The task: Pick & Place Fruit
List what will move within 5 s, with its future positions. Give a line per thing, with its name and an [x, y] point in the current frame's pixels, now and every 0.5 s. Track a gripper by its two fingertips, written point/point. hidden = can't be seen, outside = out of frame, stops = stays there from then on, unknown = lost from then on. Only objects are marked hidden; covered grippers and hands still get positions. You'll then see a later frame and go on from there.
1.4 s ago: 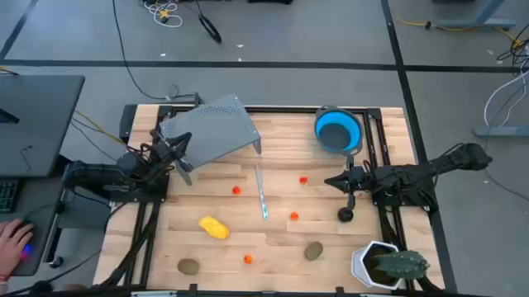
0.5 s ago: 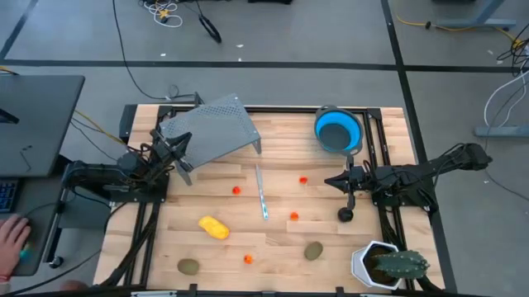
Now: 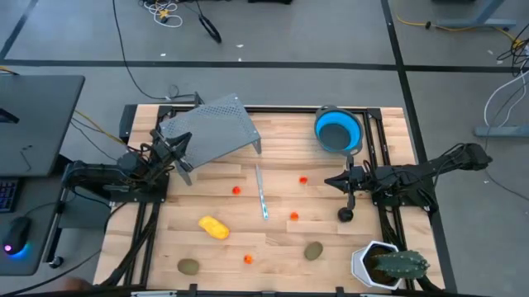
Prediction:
robot's left gripper: [191, 133]/[192, 134] [191, 133]/[192, 134] [191, 133]/[192, 134] [191, 133]/[192, 134] [191, 133]/[192, 134] [191, 133]/[192, 134] [191, 133]/[192, 134] [191, 133]/[192, 134] [196, 140]/[197, 142] [200, 154]/[200, 156] [217, 176]/[216, 178]
robot's right gripper: [324, 181]/[324, 181] [324, 181]/[324, 181] [324, 181]/[324, 181] [324, 181]/[324, 181] [324, 181]/[324, 181] [324, 181]/[324, 181] [324, 181]/[324, 181] [325, 177]/[325, 177] [336, 161]/[336, 161] stops

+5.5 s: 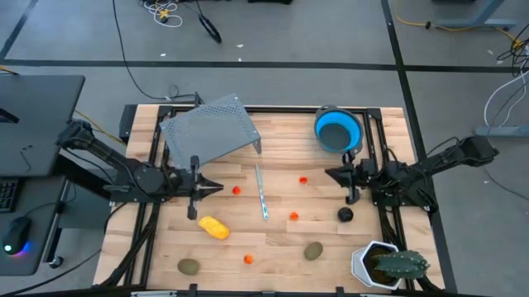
blue and gray colander: [338, 131] [338, 131] [338, 131] [338, 131] [338, 131] [338, 131] [338, 131] [339, 131] [338, 130] [331, 134] [318, 141]
robot's left gripper: [224, 186]/[224, 188] [219, 188]/[219, 191] [215, 175]/[214, 177] [217, 175]/[216, 178] [221, 174]/[220, 176] [222, 176]/[221, 178] [220, 170]/[220, 172] stops
robot's right gripper: [324, 169]/[324, 169] [304, 150]/[304, 149] [310, 139]/[313, 136] [315, 137]/[321, 133] [317, 139]/[324, 134] [316, 139]/[322, 134] [315, 139]/[324, 133] [316, 140]/[325, 135] [318, 141]/[322, 139] [316, 148]/[317, 147] [306, 165]/[307, 163]

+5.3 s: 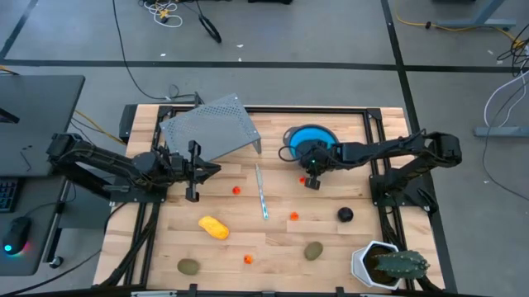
blue and gray colander: [312, 145] [314, 144] [315, 143] [310, 140] [282, 130] [254, 121] [237, 116] [237, 119] [239, 121] [239, 123] [235, 126]
robot's right gripper: [304, 167]/[305, 165] [303, 169]/[304, 164] [305, 167]/[307, 163] [302, 159]/[303, 159] [269, 136]/[269, 136] [250, 140]/[250, 140] [240, 141]/[240, 141] [243, 143]/[242, 142] [244, 144]/[244, 142] [243, 147]/[243, 142] [236, 150]/[237, 137]

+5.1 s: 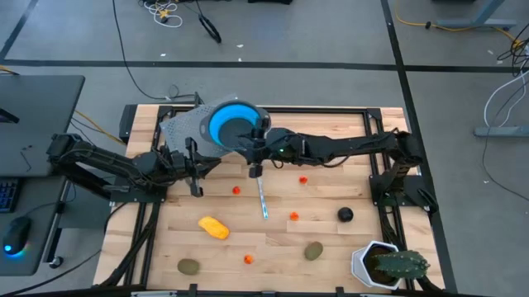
blue and gray colander: [235, 126] [235, 126] [235, 126] [235, 126] [235, 126] [236, 125] [234, 122] [214, 123] [199, 125] stops
robot's left gripper: [221, 159]/[221, 161] [220, 156]/[221, 159] [229, 159]/[230, 170] [236, 146]/[239, 158] [247, 140]/[252, 156] [240, 138]/[245, 150] [240, 144]/[240, 144] [223, 140]/[223, 140] [212, 142]/[213, 143] stops
robot's right gripper: [236, 148]/[238, 135] [265, 156]/[268, 144] [284, 169]/[288, 159] [284, 159]/[289, 148] [291, 159]/[295, 149] [293, 156]/[298, 146] stops

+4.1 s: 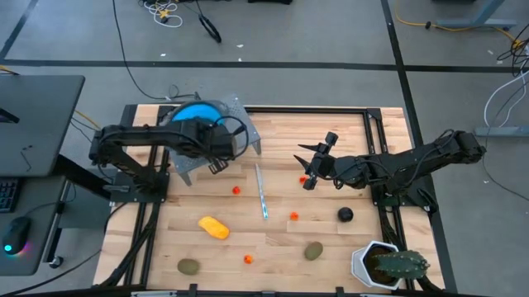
robot's left gripper: [212, 143]/[212, 144] [213, 145]/[213, 145] [212, 145]/[213, 147] [208, 146]/[209, 148] [206, 146]/[206, 147] [206, 143]/[209, 149] [219, 138]/[224, 147] [242, 174]/[245, 183] [241, 180]/[245, 188] stops

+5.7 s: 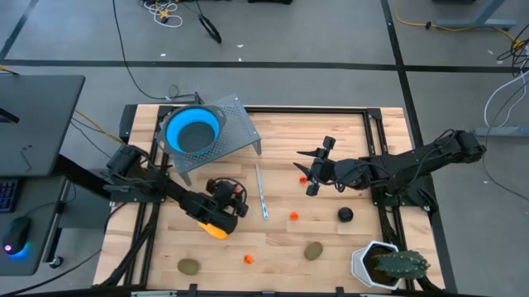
small red fruit: [236, 191] hidden hidden hidden [231, 186] [231, 186] hidden [231, 176] [201, 143] stops
robot's left gripper: [237, 185]/[243, 190] [237, 187]/[238, 188] [240, 192]/[240, 192] [230, 184]/[232, 185] [228, 181]/[236, 185] [230, 182]/[235, 185] [245, 190]/[249, 194] [235, 165]/[239, 170] [196, 129]/[203, 134] [204, 136]/[213, 145] [227, 204]/[225, 218]

